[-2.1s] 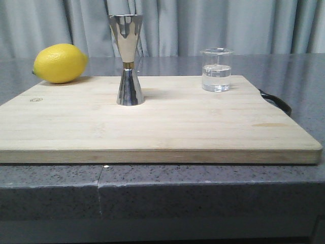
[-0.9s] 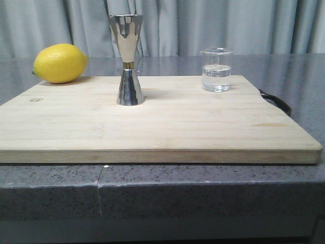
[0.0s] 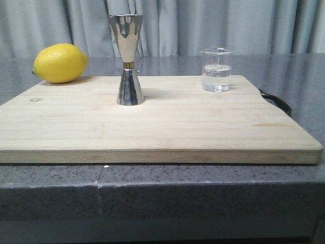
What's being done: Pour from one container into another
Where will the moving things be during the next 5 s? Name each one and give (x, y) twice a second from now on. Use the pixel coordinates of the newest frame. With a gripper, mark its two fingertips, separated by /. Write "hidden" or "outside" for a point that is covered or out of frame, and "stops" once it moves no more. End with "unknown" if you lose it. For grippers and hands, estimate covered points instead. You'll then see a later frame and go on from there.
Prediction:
steel double-cone jigger: (128, 59) (128, 59) (128, 59) (128, 59) (128, 59) (128, 59) (128, 59) (128, 59) (128, 59) (130, 58) (131, 44)
robot's left gripper: outside outside outside outside/(6, 39) (71, 85)/(84, 88) (94, 66)/(106, 71) (110, 63)/(120, 67) (143, 70)/(153, 75) (150, 67)/(156, 70) (151, 68)/(154, 69) (153, 47)/(156, 47)
robot's right gripper: outside outside outside outside (275, 56)/(304, 57) (271, 54)/(300, 53) (270, 43)/(299, 42) (270, 41)/(299, 41) (270, 41)/(299, 40) (269, 48)/(298, 46) (237, 63)/(264, 59)

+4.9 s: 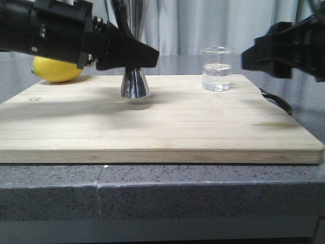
steel double-cone jigger: (132, 50) (128, 19) (127, 7) (127, 9) (126, 11) (126, 12) (137, 14) (141, 12) stops
robot's left gripper: (154, 58)/(157, 58) (149, 10)/(151, 8) (150, 10)/(153, 8) (151, 13)/(153, 11) (151, 15)/(153, 13) (150, 17)/(152, 15) (168, 24)/(169, 22) (170, 21)/(171, 19) stops
robot's right gripper: (246, 58)/(273, 54) (221, 69)/(246, 65) (206, 65)/(230, 61) (195, 68)/(217, 64) (197, 68)/(215, 65) (196, 32)/(215, 27) outside outside outside outside outside

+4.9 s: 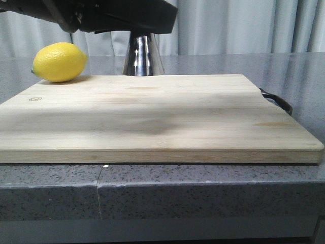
steel double-cone jigger: (142, 10) (143, 12) (145, 13) (145, 14) (145, 14) (145, 14) (145, 14) (145, 14) stops
robot's left gripper: (170, 20)/(171, 18) (176, 21)/(177, 19) (175, 23)/(176, 21) (175, 24)/(176, 22) (175, 25)/(176, 23) (175, 25)/(176, 23) (175, 25)/(176, 22) (175, 25)/(176, 23) (174, 26)/(176, 24) stops
robot's right gripper: outside outside outside outside outside outside outside outside outside (186, 48)/(199, 42) (184, 71)/(197, 67)

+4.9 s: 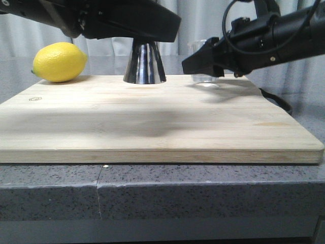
steel double-cone jigger: (144, 17) (144, 17) (144, 17) (143, 18) (143, 19) (142, 21) (123, 26) (103, 31) (104, 50) (107, 58) (107, 60)
small clear glass beaker: (204, 62) (203, 67) stops
robot's left gripper: (174, 28)/(175, 26) (174, 28)/(175, 26) (174, 28)/(175, 26) (174, 28)/(175, 27) (174, 29)/(175, 27) (172, 30)/(173, 29) (129, 6)/(130, 5) (124, 36)/(125, 37) (127, 58)/(128, 59) (129, 67)/(130, 68) (129, 67)/(130, 68)
robot's right gripper: (183, 67)/(196, 63) (181, 73)/(193, 70) (179, 81)/(195, 75) (186, 70)/(206, 63) (190, 56)/(214, 48) outside outside outside stops

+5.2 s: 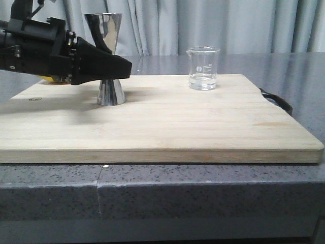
robot's left gripper: (128, 67)/(131, 69) (126, 69)/(131, 70) (99, 60)/(101, 59) outside outside stops

